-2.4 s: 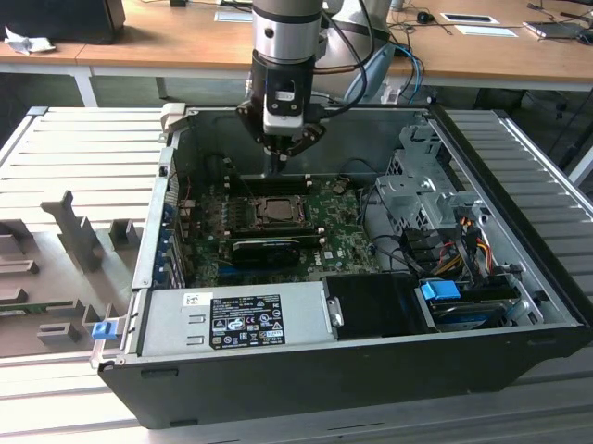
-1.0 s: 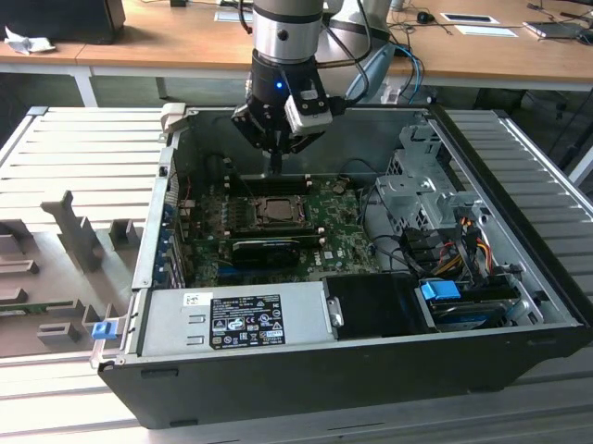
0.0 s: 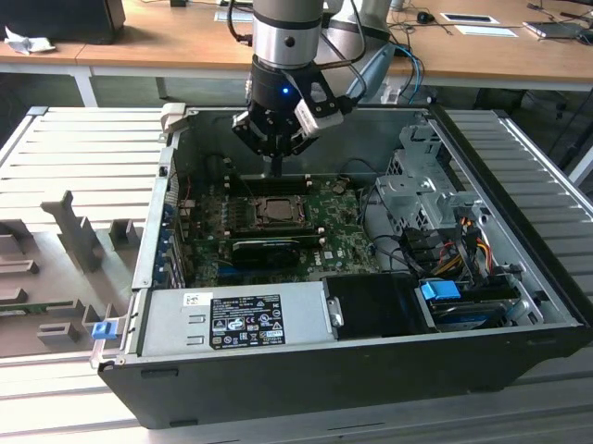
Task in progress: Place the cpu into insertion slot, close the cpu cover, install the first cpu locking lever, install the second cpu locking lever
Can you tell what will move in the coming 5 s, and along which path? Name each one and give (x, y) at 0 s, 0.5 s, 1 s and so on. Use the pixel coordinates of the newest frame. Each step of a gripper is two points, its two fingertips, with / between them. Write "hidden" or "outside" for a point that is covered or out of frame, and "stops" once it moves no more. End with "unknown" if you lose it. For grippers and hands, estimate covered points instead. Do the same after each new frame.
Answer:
gripper: (279, 183)/(279, 183) (279, 185)/(279, 185) (276, 186)/(276, 186) (263, 186)/(262, 186) (262, 188)/(261, 188) (255, 189)/(255, 189) (249, 190)/(249, 191) (250, 194)/(249, 194) (249, 195)/(249, 195) (234, 196)/(234, 196) (231, 195)/(231, 195)

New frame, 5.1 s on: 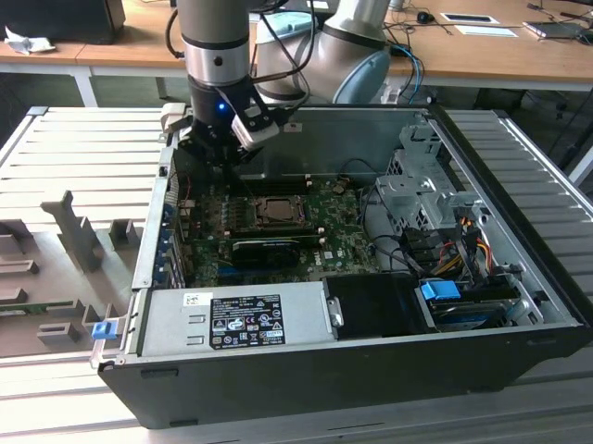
first metal CPU locking lever: (241, 180) (241, 180) (241, 180) (241, 180) (244, 181) (254, 183) (264, 186) (274, 189) stops
gripper: (231, 195)/(230, 195) (231, 193)/(230, 193) (231, 190)/(230, 190) (230, 188)/(230, 188) (232, 187)/(232, 187) (236, 187)/(235, 187) (249, 186)/(249, 186) (260, 185)/(260, 185) (271, 185)/(271, 185) stops

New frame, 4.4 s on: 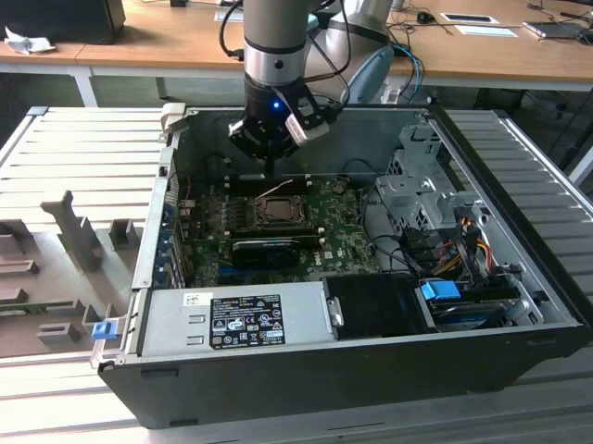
gripper: (272, 182)/(271, 182) (272, 186)/(272, 186) (275, 189)/(274, 189) (276, 191)/(276, 192) (279, 192)/(279, 192) (283, 193)/(283, 193) (285, 194)/(285, 194) (290, 196)/(290, 196) (290, 198)/(290, 198) stops

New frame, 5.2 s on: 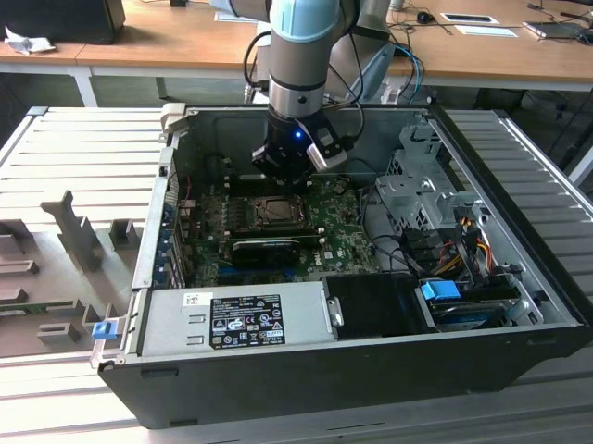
gripper: (291, 201)/(291, 201) (291, 202)/(291, 202) (291, 202)/(290, 202) (291, 196)/(291, 196) (291, 194)/(291, 194) (292, 196)/(291, 196) (292, 197)/(291, 197) (292, 198)/(292, 198) (293, 201)/(292, 201) (293, 196)/(293, 196) (293, 182)/(293, 182)

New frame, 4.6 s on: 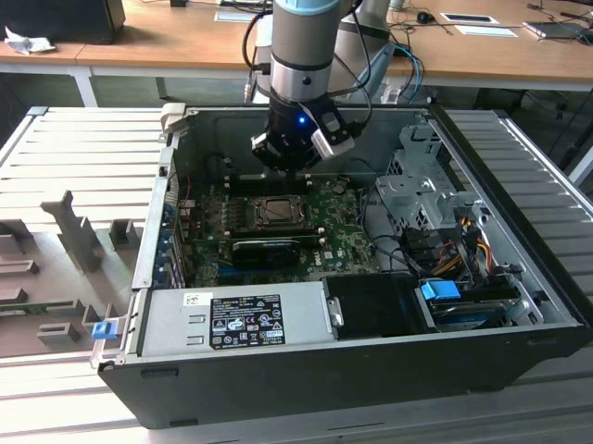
gripper: (293, 192)/(293, 192) (294, 179)/(293, 179) (294, 182)/(294, 182) (295, 186)/(295, 186) (295, 188)/(295, 188) (296, 191)/(296, 191) (296, 200)/(296, 200) (296, 209)/(296, 209) (297, 212)/(297, 212) (294, 215)/(294, 215) (291, 219)/(291, 219)

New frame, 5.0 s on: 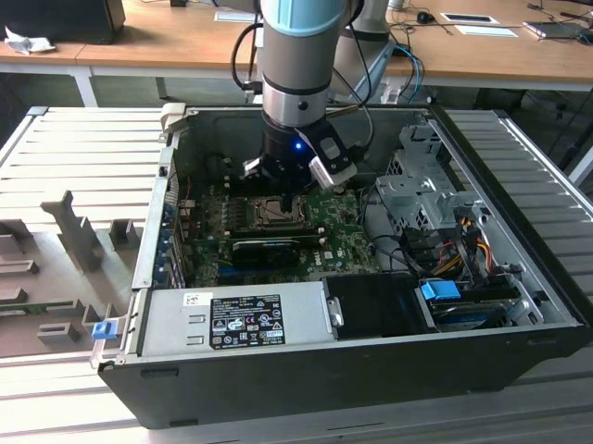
second metal CPU locking lever: (278, 215) (278, 215) (278, 216) (278, 218) (277, 220) (277, 222) stops
gripper: (291, 219)/(291, 219) (285, 225)/(284, 225) (275, 230)/(275, 230) (267, 233)/(267, 233) (267, 237)/(266, 237) (266, 238)/(265, 238) (263, 237)/(262, 237) stops

